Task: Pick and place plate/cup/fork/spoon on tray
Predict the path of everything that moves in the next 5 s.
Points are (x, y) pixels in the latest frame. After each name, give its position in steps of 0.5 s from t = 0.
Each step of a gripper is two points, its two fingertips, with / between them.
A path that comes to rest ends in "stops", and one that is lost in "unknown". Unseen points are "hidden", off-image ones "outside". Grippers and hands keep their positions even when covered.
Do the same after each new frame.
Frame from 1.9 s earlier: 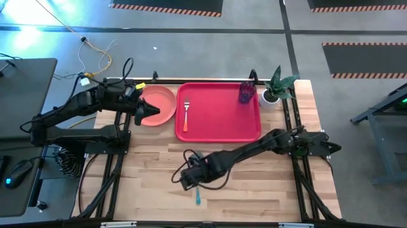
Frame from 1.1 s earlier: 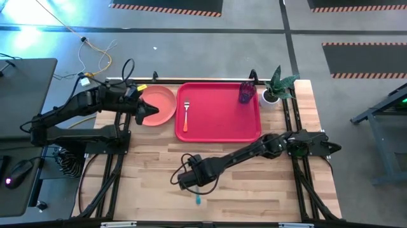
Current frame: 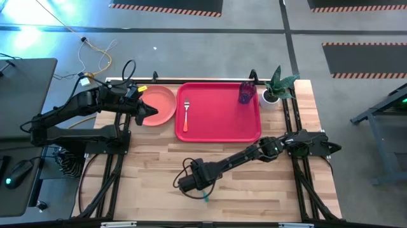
spoon with teal handle: (200, 182) (195, 178) (188, 155) (187, 128) (188, 117) (191, 114) stops
robot's right gripper: (200, 179)/(200, 179) (195, 177)/(195, 177) (186, 154)/(186, 154) (185, 125)/(185, 125) (188, 110)/(188, 110) (190, 112)/(190, 112) (192, 115)/(192, 115) (193, 113)/(193, 113) (192, 114)/(193, 114) (192, 113)/(194, 113) (191, 110)/(193, 110)

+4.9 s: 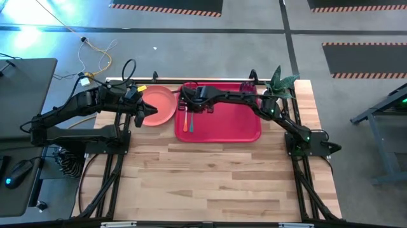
robot's left gripper: (156, 109)/(157, 111) (156, 110)/(156, 112) (155, 110)/(156, 112) (154, 112)/(155, 113) (154, 107)/(155, 108) (156, 105)/(159, 108) (160, 109)/(164, 112) (162, 113)/(167, 116) (163, 116)/(168, 119) (163, 119)/(168, 122) (165, 120)/(168, 122)
robot's right gripper: (190, 111)/(192, 111) (188, 102)/(190, 102) (187, 102)/(189, 101) (201, 120)/(202, 118) (216, 130)/(217, 127) (226, 120)/(227, 118) (249, 100)/(250, 97) (264, 97)/(265, 94) (267, 104)/(269, 102) stops

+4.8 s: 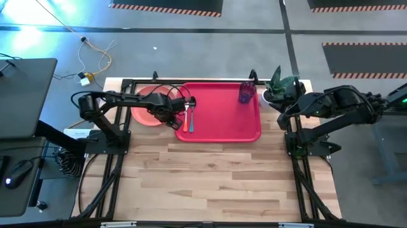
salmon pink plate: (153, 105) (151, 107) (151, 108) (158, 104) (174, 93) (193, 82) (210, 87) (218, 99) (220, 106) (220, 109) (220, 111)
robot's left gripper: (165, 119)/(169, 122) (165, 121)/(166, 122) (166, 120)/(166, 120) (168, 114)/(168, 114) (179, 109)/(179, 109) (193, 101)/(193, 101) (205, 109)/(205, 109) (207, 119)/(207, 119) (205, 123)/(205, 124) stops

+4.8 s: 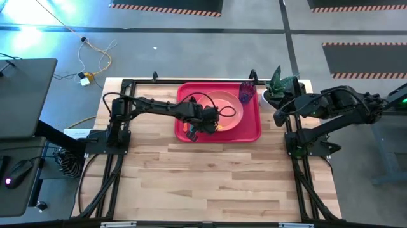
robot's left gripper: (205, 126)/(205, 126) (205, 126)/(205, 126) (205, 124)/(205, 125) (205, 124)/(204, 125) (202, 121)/(202, 123) (192, 127)/(191, 129) (177, 137)/(176, 139) (163, 140)/(162, 142) (161, 135)/(160, 137) stops
robot's right gripper: (268, 102)/(270, 100) (268, 102)/(270, 100) (268, 102)/(270, 101) (268, 103)/(270, 101) (266, 103)/(267, 101) (258, 107)/(259, 105) (251, 102)/(252, 100) (242, 105)/(243, 104) (237, 106)/(238, 104) (252, 103)/(253, 100) (271, 120)/(270, 117)

